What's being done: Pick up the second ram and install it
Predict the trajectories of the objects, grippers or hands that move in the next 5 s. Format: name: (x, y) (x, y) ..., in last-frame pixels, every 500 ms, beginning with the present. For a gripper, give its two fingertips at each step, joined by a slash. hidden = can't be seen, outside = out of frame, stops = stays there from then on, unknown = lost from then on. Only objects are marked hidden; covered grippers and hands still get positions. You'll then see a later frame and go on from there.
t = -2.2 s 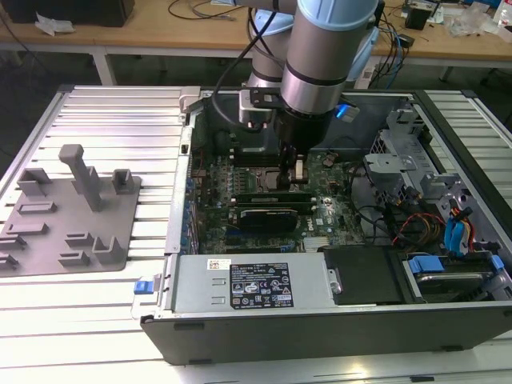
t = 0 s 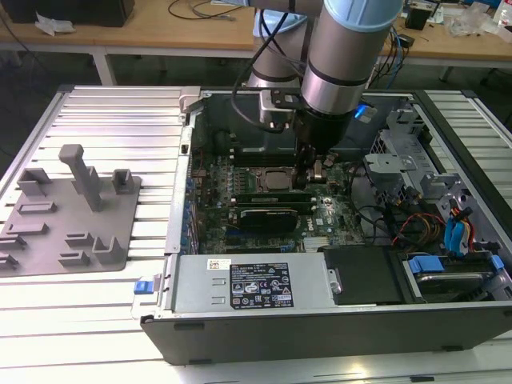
gripper: (290, 198)/(290, 198) (299, 198)/(299, 198) (301, 200)/(301, 200) (301, 202)/(301, 202) (300, 204)/(300, 204) (300, 204)/(300, 204) (301, 201)/(301, 201) (280, 201)/(280, 201) (261, 202)/(261, 202) (256, 203)/(256, 203) (255, 204)/(255, 204)

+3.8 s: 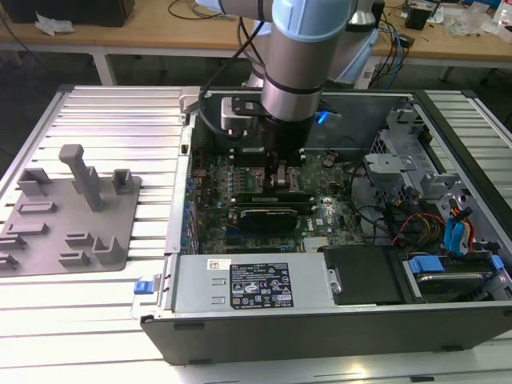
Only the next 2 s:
gripper: (267, 201)/(267, 201) (258, 202)/(258, 202) (256, 203)/(256, 203) (256, 203)/(256, 203) (257, 199)/(257, 199)

